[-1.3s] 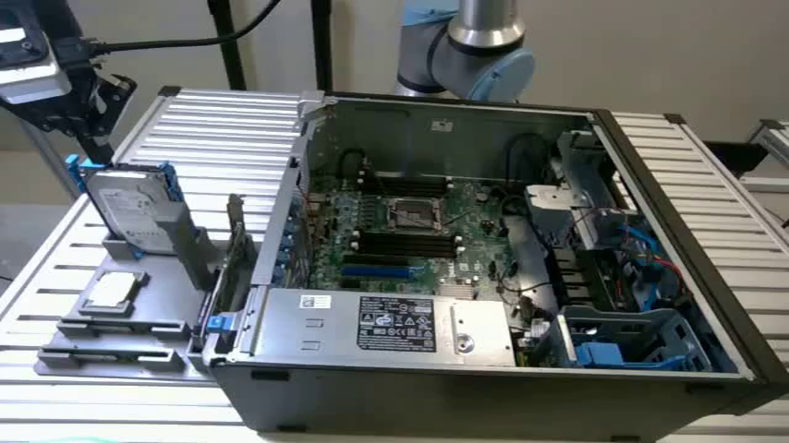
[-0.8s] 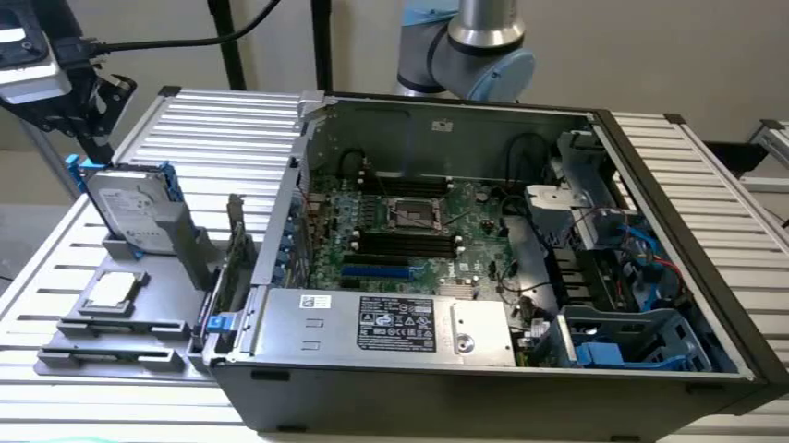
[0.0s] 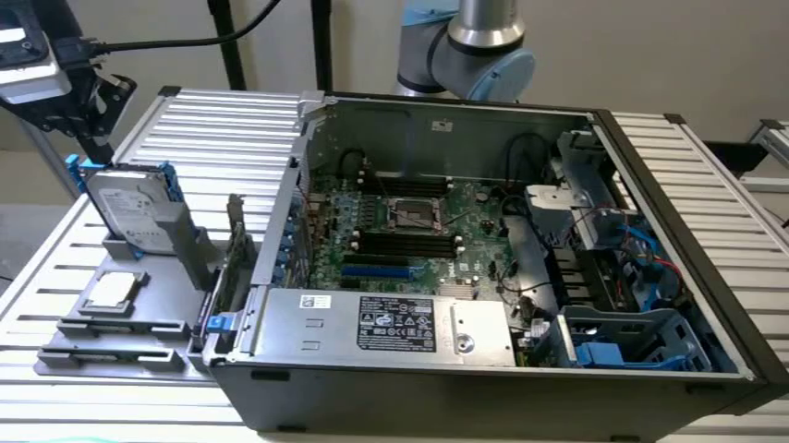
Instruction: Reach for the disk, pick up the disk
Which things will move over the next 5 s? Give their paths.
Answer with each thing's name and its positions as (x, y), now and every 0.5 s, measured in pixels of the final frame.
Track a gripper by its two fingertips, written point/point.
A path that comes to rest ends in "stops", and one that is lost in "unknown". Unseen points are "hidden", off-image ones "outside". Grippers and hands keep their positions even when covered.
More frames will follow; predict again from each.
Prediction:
gripper: (113, 166)/(112, 166) (110, 164)/(109, 164) (97, 156)/(96, 156) (93, 149)/(93, 149) stops

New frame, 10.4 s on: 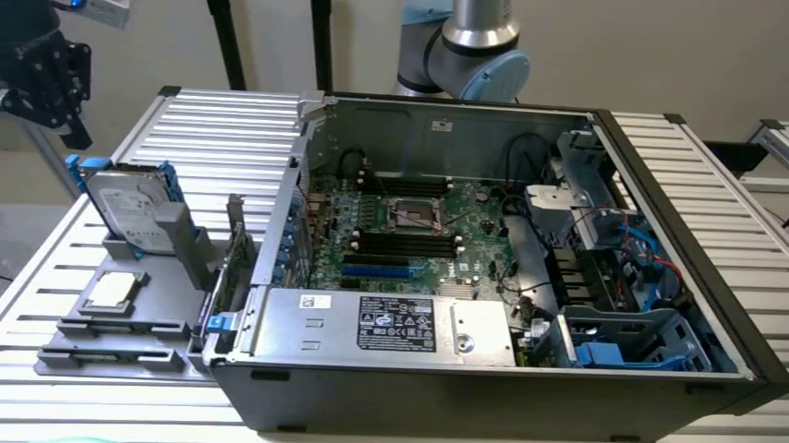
gripper: (86, 152)/(86, 152) (89, 151)/(89, 151) (91, 150)/(90, 150) (95, 145)/(87, 155) (101, 142)/(86, 163) (106, 145)/(88, 171) (110, 151)/(93, 177) (113, 157)/(97, 183) (116, 163)/(100, 189) (117, 168)/(101, 194) (119, 174)/(104, 200)

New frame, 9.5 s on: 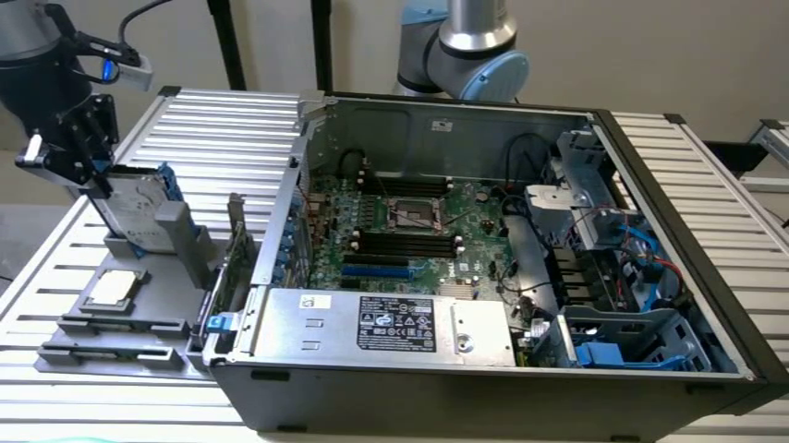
hard disk in blue caddy: (138, 208) (137, 205) (135, 202) (134, 200) (132, 197) (129, 187) (124, 173) (118, 159) (117, 144) (117, 130) (125, 113)
gripper: (116, 189)/(108, 203) (116, 189)/(108, 203) (116, 189)/(108, 203) (115, 187)/(106, 201) (110, 179)/(102, 192) (103, 166)/(94, 179) (96, 150)/(86, 164) (89, 134)/(78, 147) (86, 117)/(75, 131) (86, 99)/(74, 113) (95, 81)/(84, 94)

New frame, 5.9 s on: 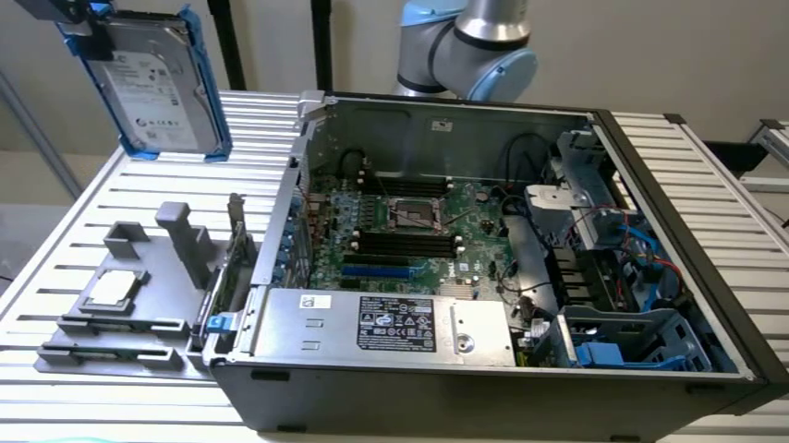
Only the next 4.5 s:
hard disk in blue caddy: (152, 86) (173, 83) (195, 80) (216, 77) (238, 74) (261, 77) (284, 81) (312, 86) (340, 90) (369, 95)
gripper: (125, 50)/(115, 63) (145, 37)/(135, 51) (168, 32)/(159, 46) (193, 31)/(185, 45) (219, 32)/(212, 47) (245, 36)/(239, 50) (272, 41)/(267, 55) (304, 46)/(301, 61) (332, 51)/(330, 67) (359, 56)/(359, 72)

